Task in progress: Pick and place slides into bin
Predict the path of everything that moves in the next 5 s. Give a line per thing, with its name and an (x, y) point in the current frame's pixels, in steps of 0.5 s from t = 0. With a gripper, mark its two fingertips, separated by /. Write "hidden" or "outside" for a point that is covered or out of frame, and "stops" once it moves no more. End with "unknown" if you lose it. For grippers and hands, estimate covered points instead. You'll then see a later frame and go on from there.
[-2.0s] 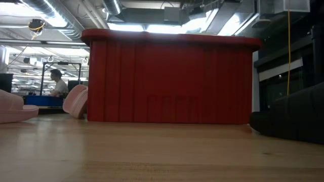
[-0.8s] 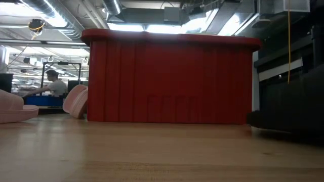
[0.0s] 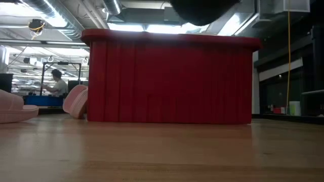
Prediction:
black slide sandal: (205, 5) (183, 6) (165, 6) (162, 8) (161, 8) (161, 7) (161, 7) (161, 7) (159, 6) (154, 6) (150, 11)

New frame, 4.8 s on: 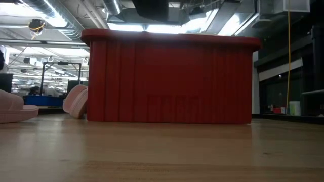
black slide sandal: (151, 5) (148, 21) (151, 32) hidden hidden hidden hidden hidden hidden hidden hidden
robot's left gripper: outside (145, 14)/(145, 14) (148, 23)/(148, 23) (153, 47)/(153, 47) (155, 66)/(156, 66) (156, 78)/(156, 79) (154, 86)/(155, 86) (153, 89)/(153, 89) (152, 89)/(152, 89) (149, 93)/(150, 94) (149, 92)/(151, 94)
robot's right gripper: outside outside outside (203, 2)/(203, 2) (207, 9)/(207, 10) stops

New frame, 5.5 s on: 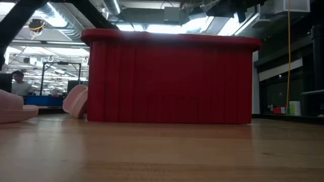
robot's left gripper: (150, 81)/(152, 82) (148, 41)/(150, 42) (130, 7)/(131, 7) (117, 5)/(117, 5) outside outside outside outside outside outside outside
robot's right gripper: (206, 10)/(207, 10) (206, 10)/(207, 10) (207, 11)/(207, 12) (205, 10)/(205, 11) (198, 19)/(199, 20) (197, 10)/(197, 10) (197, 6)/(197, 7) (197, 7)/(198, 7) (198, 8)/(198, 8) (198, 10)/(199, 10) (200, 14)/(200, 14)

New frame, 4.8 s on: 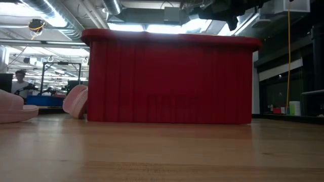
pink slide sandal: (9, 108) (9, 108) (9, 108) (10, 108) (10, 108) (10, 105) (11, 83) (43, 24) (96, 12) (127, 1) (139, 2)

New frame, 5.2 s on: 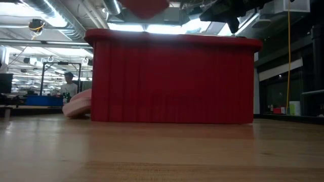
robot's left gripper: outside (140, 11)/(140, 11) (147, 31)/(147, 31) (145, 47)/(145, 48) (150, 69)/(150, 69) (151, 79)/(151, 79) (151, 82)/(151, 82) (145, 90)/(145, 90) (160, 82)/(160, 83) (154, 88)/(154, 88) (154, 88)/(154, 88)
robot's right gripper: (200, 13)/(200, 14) (197, 13)/(198, 14) (198, 21)/(198, 21) (199, 26)/(199, 26) (201, 29)/(201, 30) stops

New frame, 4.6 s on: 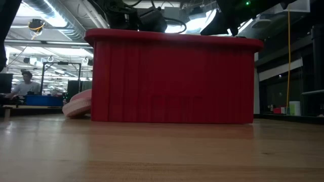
robot's left gripper: (154, 88)/(154, 88) (154, 88)/(154, 88) (153, 88)/(154, 89) (156, 84)/(158, 86) (168, 65)/(170, 66) (169, 17)/(170, 18) outside outside outside (88, 17)/(88, 17) (76, 44)/(76, 44)
robot's right gripper: (201, 30)/(201, 30) (201, 30)/(201, 30) (201, 31)/(201, 31) (202, 33)/(202, 33) (202, 33)/(202, 33) (202, 32)/(202, 32) (197, 20)/(197, 20) (192, 2)/(192, 2) stops

